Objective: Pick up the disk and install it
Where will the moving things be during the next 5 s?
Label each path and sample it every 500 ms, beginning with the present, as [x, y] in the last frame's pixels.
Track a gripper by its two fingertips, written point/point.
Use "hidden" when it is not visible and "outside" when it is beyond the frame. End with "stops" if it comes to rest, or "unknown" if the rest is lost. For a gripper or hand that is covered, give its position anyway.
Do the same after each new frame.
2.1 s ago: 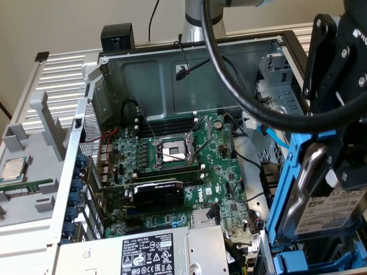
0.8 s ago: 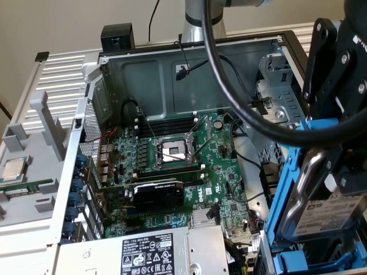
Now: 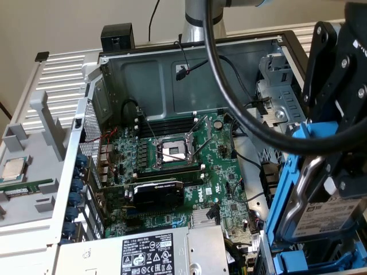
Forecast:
black two-finger gripper: [313, 162]/[346, 196] [312, 163]/[345, 197] [312, 164]/[344, 199] [311, 166]/[343, 200] [310, 167]/[342, 202] stops

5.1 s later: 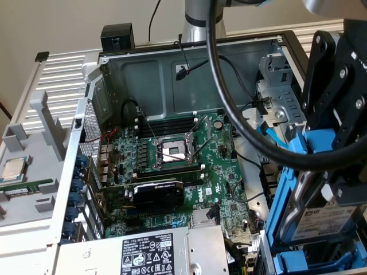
hard disk in blue caddy: [320, 195] [320, 196] [319, 197] [319, 198] [318, 199] [316, 206] [312, 217] [309, 228] [305, 240] stops
black two-finger gripper: [311, 170]/[343, 204] [310, 171]/[343, 205] [310, 172]/[343, 206] [310, 173]/[342, 207] [309, 174]/[342, 208] [308, 173]/[342, 209] [305, 170]/[343, 212] [302, 167]/[345, 214] [300, 165]/[346, 216] stops

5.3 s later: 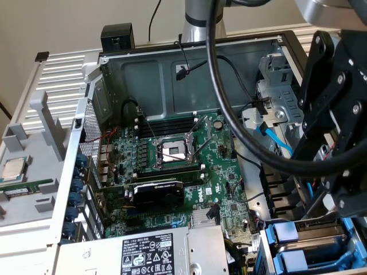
black two-finger gripper: [299, 163]/[345, 215] [302, 151]/[346, 198] [306, 141]/[346, 185] [310, 131]/[345, 180] [314, 122]/[345, 175] [318, 113]/[344, 170] [320, 109]/[344, 167] [322, 108]/[347, 166] [334, 106]/[359, 163] [339, 105]/[365, 162] [340, 109]/[364, 166]

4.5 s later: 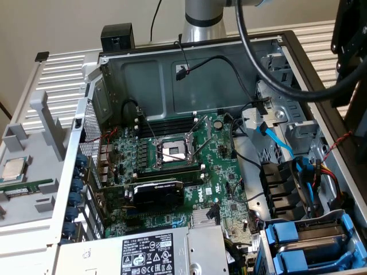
black two-finger gripper: [339, 105]/[365, 162] [340, 109]/[364, 166] [339, 115]/[358, 172] [337, 123]/[351, 179] [331, 126]/[343, 182] [326, 128]/[338, 183] [327, 131]/[337, 187] [326, 136]/[335, 192] [324, 141]/[333, 197] [322, 146]/[330, 202] [321, 151]/[328, 206]

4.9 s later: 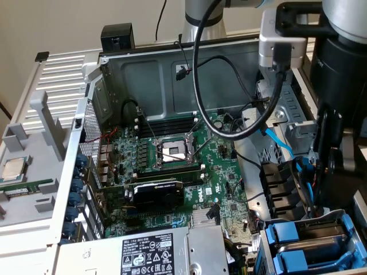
black two-finger gripper: [321, 151]/[328, 206] [320, 151]/[326, 205] [319, 151]/[325, 205] [318, 151]/[323, 205] [317, 150]/[322, 204] [317, 148]/[321, 202] [316, 145]/[319, 199] [316, 144]/[318, 197] [316, 144]/[319, 197] [317, 145]/[320, 198] [318, 146]/[321, 199]

